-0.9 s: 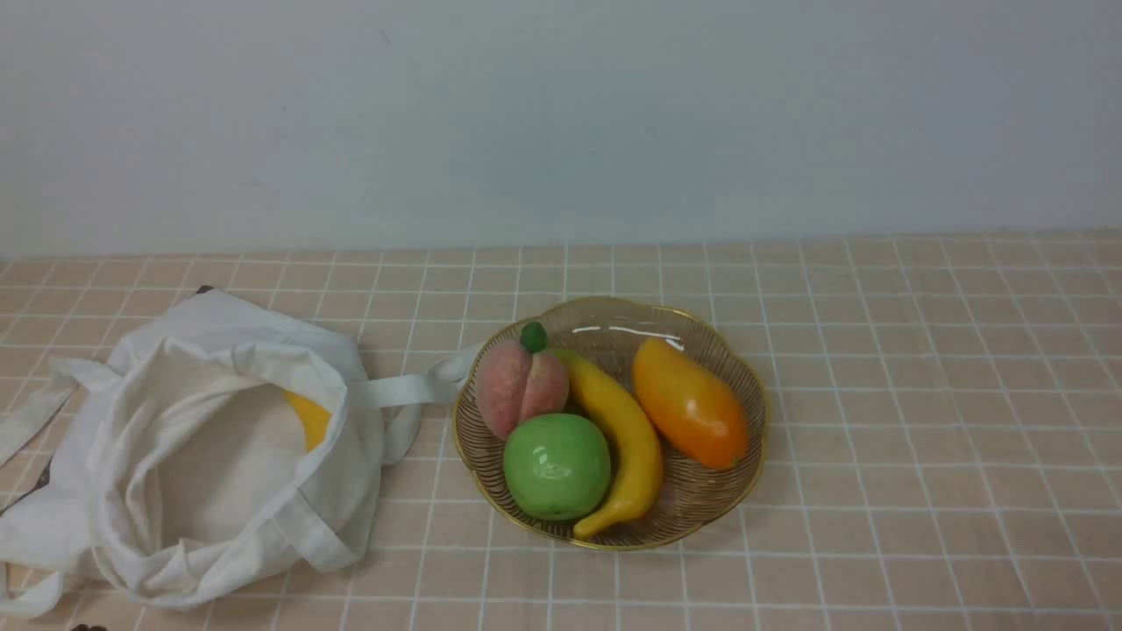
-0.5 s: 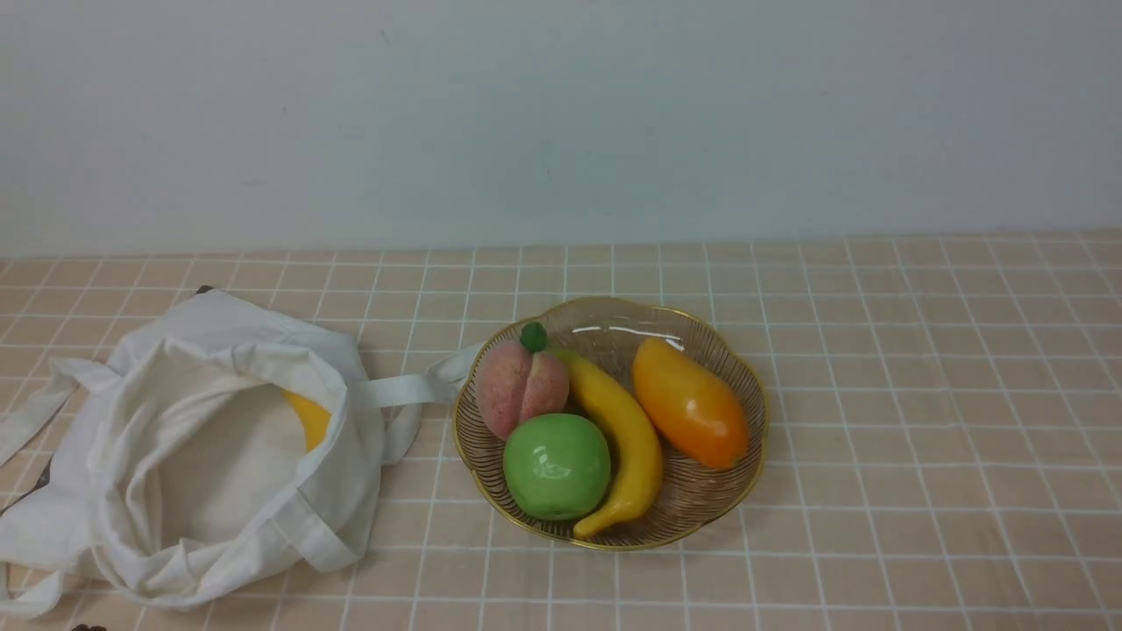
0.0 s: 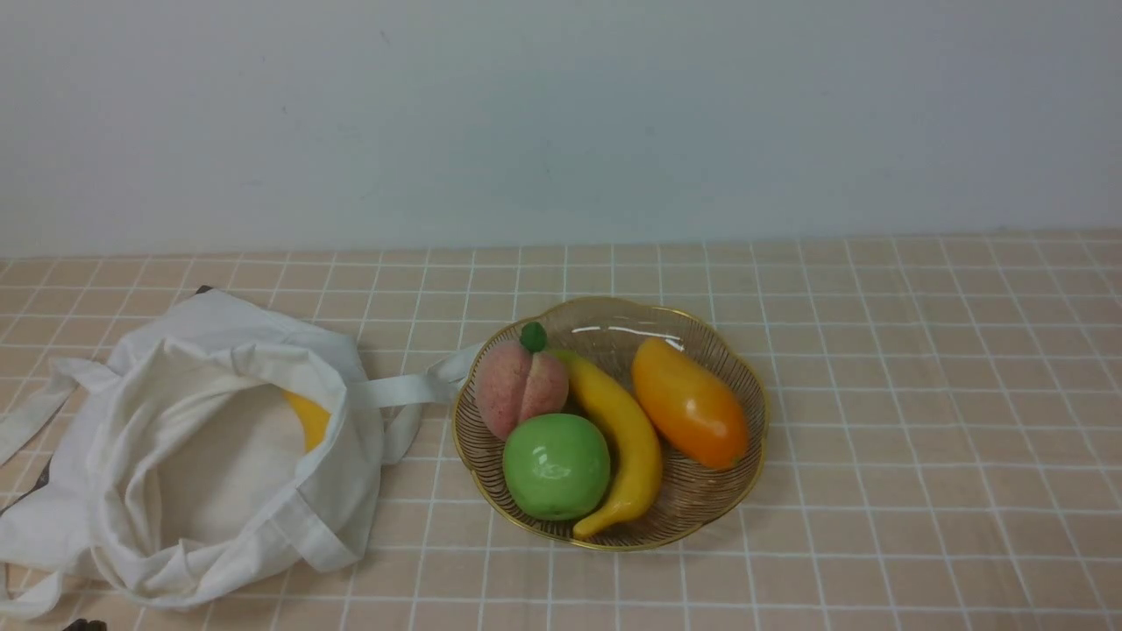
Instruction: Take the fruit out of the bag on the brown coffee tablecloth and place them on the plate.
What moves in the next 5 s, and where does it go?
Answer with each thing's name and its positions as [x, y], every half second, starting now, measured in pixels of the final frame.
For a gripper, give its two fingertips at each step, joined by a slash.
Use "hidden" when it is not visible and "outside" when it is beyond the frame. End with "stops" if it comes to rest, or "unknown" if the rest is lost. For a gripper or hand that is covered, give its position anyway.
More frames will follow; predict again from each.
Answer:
yellow banana: [303, 422] [303, 422] [303, 424] [303, 427] [303, 430] [270, 428] [216, 422] [217, 415] [442, 402] [636, 391] [635, 391]
orange mango: [691, 403] [691, 403] [691, 403] [691, 403] [691, 403] [691, 403] [691, 403] [693, 403] [706, 402] [717, 401] [717, 401]
robot's left gripper: outside outside [263, 446]/[263, 446] [291, 439]/[297, 438] [303, 461]/[365, 440] [304, 452]/[338, 445] [152, 512]/[197, 513] [308, 379]/[352, 383] [605, 400]/[641, 410] [578, 351]/[664, 372] [386, 207]/[386, 207]

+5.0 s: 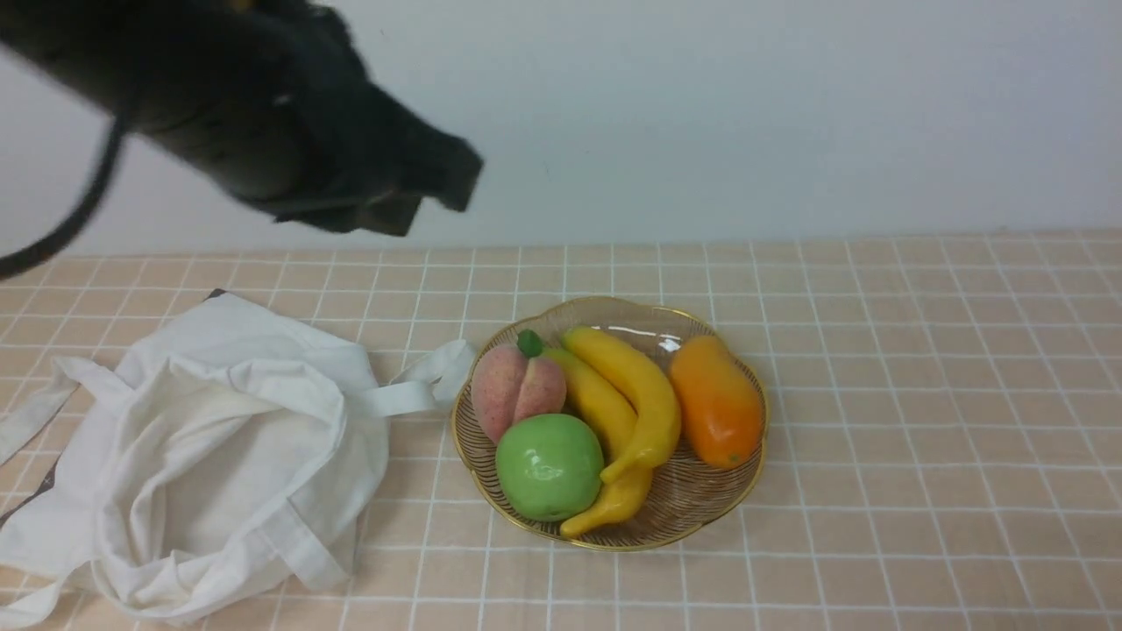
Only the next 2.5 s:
robot's left gripper: [386, 207]/[386, 207] outside outside outside stops

